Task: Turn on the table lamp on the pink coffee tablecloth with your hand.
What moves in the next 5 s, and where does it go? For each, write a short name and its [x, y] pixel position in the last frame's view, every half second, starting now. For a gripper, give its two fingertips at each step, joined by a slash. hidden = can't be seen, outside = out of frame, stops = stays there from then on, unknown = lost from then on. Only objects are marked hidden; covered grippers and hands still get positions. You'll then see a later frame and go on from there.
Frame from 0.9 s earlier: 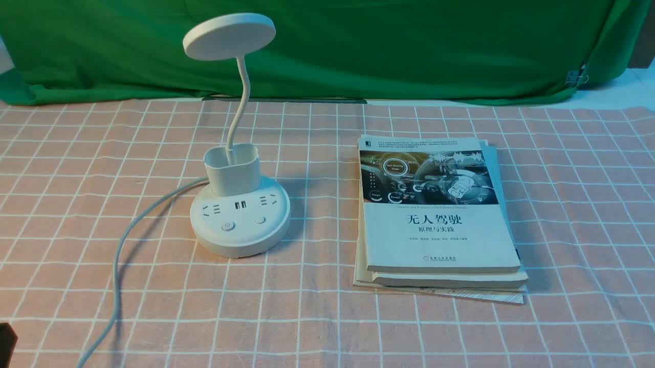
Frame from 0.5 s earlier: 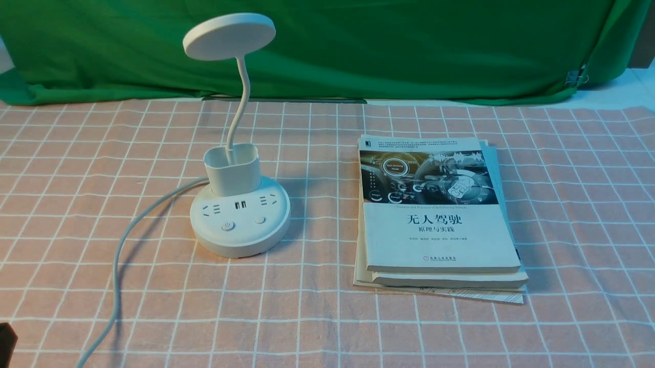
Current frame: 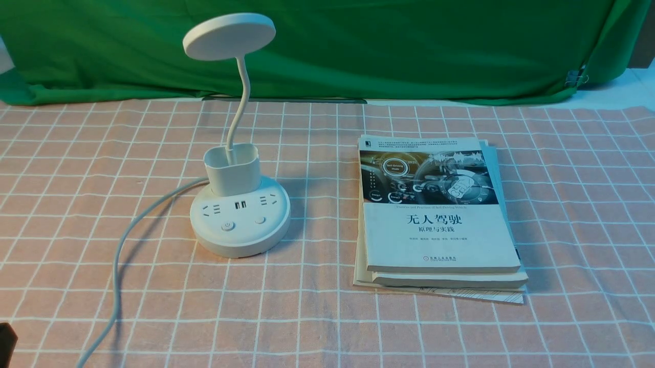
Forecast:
robot's left gripper: [3, 323]/[3, 323] outside outside outside outside [248, 230]/[249, 230] [272, 197]/[272, 197] [275, 201]/[275, 201] [278, 189]/[278, 189] [201, 177]/[201, 177] [104, 213]/[104, 213]

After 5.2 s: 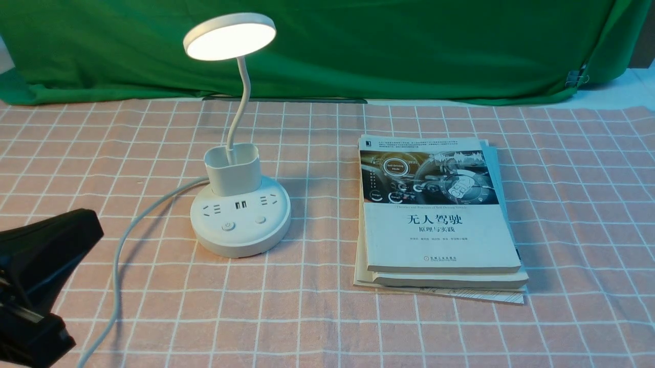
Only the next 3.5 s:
robot's left gripper: [101, 213]/[101, 213] [67, 237]/[67, 237] [27, 316]/[27, 316] [28, 327]/[28, 327] [20, 326]/[20, 326] stops

